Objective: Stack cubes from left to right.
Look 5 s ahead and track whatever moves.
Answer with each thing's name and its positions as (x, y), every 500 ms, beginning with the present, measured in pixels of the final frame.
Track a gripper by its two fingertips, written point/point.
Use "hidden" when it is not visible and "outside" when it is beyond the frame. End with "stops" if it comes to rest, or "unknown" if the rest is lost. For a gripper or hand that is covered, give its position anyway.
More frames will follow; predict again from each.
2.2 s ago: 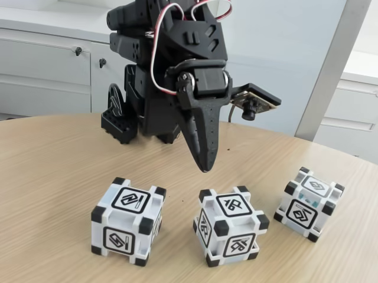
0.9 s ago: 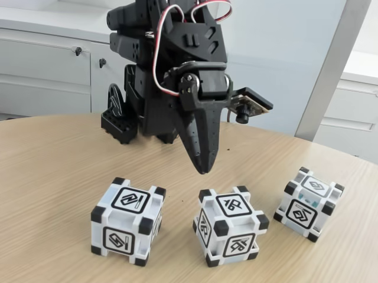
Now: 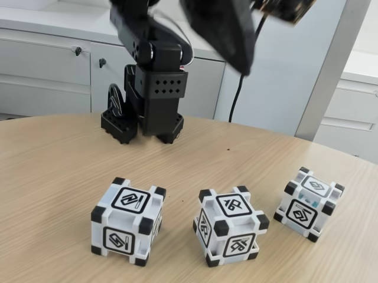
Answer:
white cube with black corners and teal marks: (309, 204) (309, 204) (309, 204) (309, 204) (309, 204) (308, 204) (307, 203) (305, 203) (318, 175) (259, 162) (185, 155)
black robot gripper: (243, 73)/(247, 74) (278, 119)/(327, 132) (276, 150)/(351, 179) (276, 174)/(358, 205) (277, 191)/(358, 222) (281, 189)/(348, 219) (286, 187)/(338, 215) (286, 186)/(335, 215) (296, 156)/(350, 183) (243, 141)/(291, 169) (178, 134)/(214, 164)

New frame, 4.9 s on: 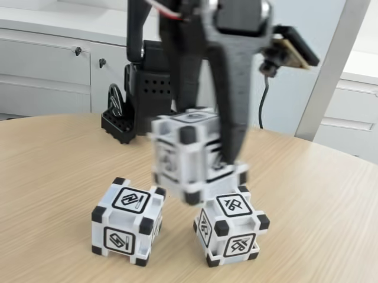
white cube with black corners and teal marks: (198, 155) (136, 156) (136, 164) (143, 171) (148, 176) stops
white cube with black corners: (230, 226) (230, 226) (230, 226) (230, 226) (230, 226) (230, 226) (230, 226) (230, 226) (230, 226) (228, 224) (235, 215)
black robot gripper: (188, 133)/(229, 163) (139, 139)/(157, 166) (139, 147)/(155, 179) (140, 154)/(157, 185) (140, 159)/(160, 191) (164, 139)/(203, 162) (198, 112)/(260, 118) (209, 129)/(274, 145) (205, 175)/(259, 217) (204, 204)/(244, 257) (214, 200)/(245, 245)

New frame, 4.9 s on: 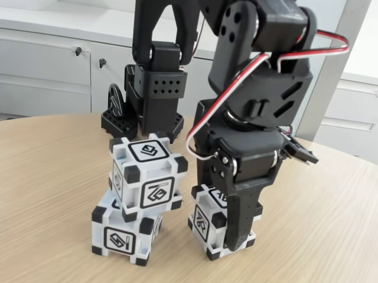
white cube with black corners: (225, 220) (275, 195) (296, 85) (206, 42) (184, 16) (174, 70) (142, 75) (141, 77) (139, 101) (136, 125) (136, 125)
black robot gripper: (206, 205)/(232, 250) (244, 178)/(295, 223) (254, 75)/(322, 103) (199, 44)/(210, 66) outside (161, 72)/(171, 88) (141, 76)/(132, 94) (140, 78)/(130, 98) (138, 97)/(130, 118) (137, 115)/(131, 138) outside

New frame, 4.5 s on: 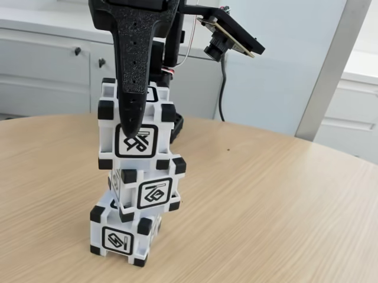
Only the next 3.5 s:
black robot gripper: (137, 115)/(131, 138) outside outside outside outside (258, 78)/(263, 72) (234, 151)/(239, 150) (199, 172)/(203, 172)

